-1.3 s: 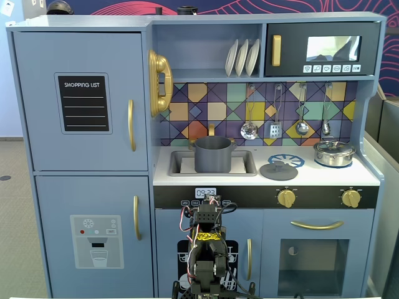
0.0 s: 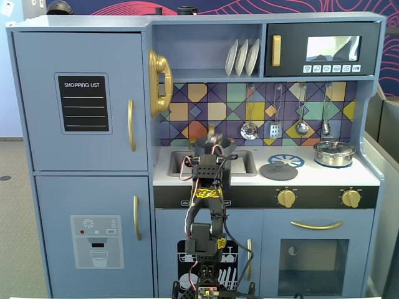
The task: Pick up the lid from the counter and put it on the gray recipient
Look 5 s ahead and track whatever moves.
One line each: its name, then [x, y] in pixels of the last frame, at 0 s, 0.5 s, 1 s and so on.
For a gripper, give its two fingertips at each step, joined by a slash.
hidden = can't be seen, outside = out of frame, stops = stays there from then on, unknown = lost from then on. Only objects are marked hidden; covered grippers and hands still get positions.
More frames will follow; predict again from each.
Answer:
gray pot lid: [279, 171] [279, 171] [279, 171] [279, 171] [279, 171] [279, 171] [281, 170] [269, 145] [245, 139] [220, 139] [214, 140]
black robot gripper: [211, 148]/[216, 148] [238, 158]/[249, 157] [263, 167]/[278, 165] [270, 168]/[286, 168] [274, 166]/[291, 169] [276, 165]/[288, 168] [277, 163]/[285, 164] [265, 139]/[272, 140] [242, 133]/[248, 133] [216, 132]/[223, 132] [211, 133]/[217, 133]

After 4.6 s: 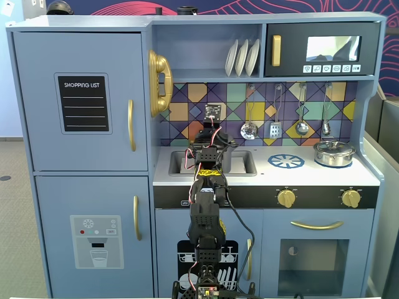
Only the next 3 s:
black robot gripper: [211, 132]/[218, 132] [210, 133]/[217, 133] [210, 134]/[219, 134] [211, 135]/[223, 135] [209, 136]/[225, 136] [205, 150]/[215, 150] [207, 196]/[213, 196]

